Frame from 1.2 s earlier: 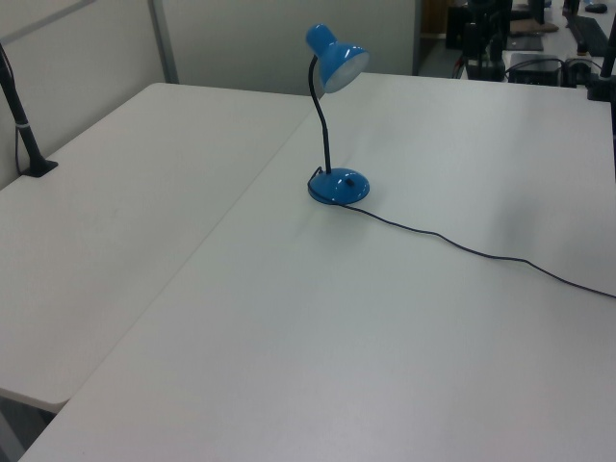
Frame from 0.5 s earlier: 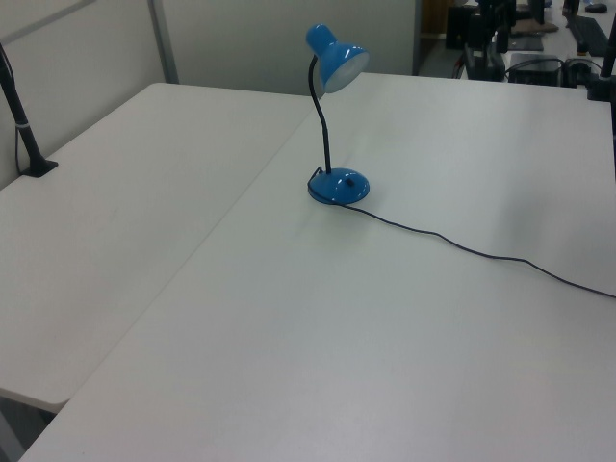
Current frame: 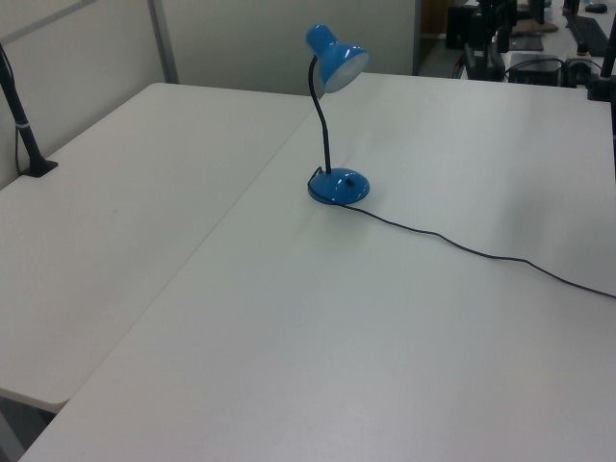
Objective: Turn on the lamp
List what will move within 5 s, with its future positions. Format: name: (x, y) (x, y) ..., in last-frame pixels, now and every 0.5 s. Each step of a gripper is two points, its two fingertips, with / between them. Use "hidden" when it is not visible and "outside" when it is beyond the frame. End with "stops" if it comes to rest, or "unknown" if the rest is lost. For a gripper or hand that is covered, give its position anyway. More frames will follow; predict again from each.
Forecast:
gripper: (503, 53)/(482, 68) (500, 61)/(480, 76) (496, 64)/(479, 79) (476, 72)/(472, 76) (422, 98)/(422, 98) (386, 137)/(386, 137) (367, 155)/(367, 156) (360, 173)/(360, 173) (354, 172)/(353, 172) (342, 169)/(342, 169) (344, 172)/(344, 173)

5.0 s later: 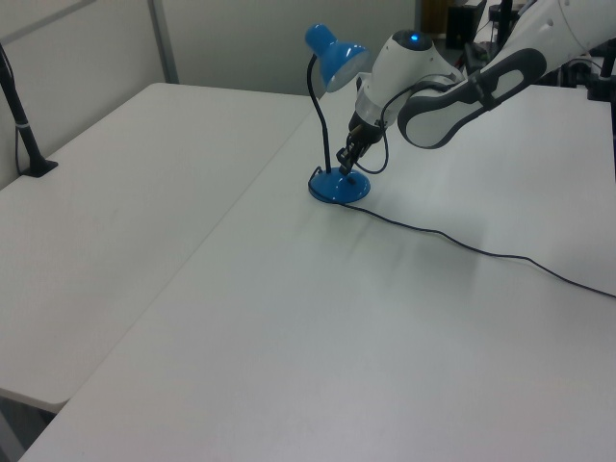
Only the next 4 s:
gripper: (344, 172)/(343, 172) (347, 177)/(347, 177) (347, 177)/(347, 177) (347, 177)/(347, 177) (347, 177)/(347, 177) (347, 174)/(346, 175) (364, 160)/(364, 160) (408, 146)/(405, 148) (467, 103)/(449, 122)

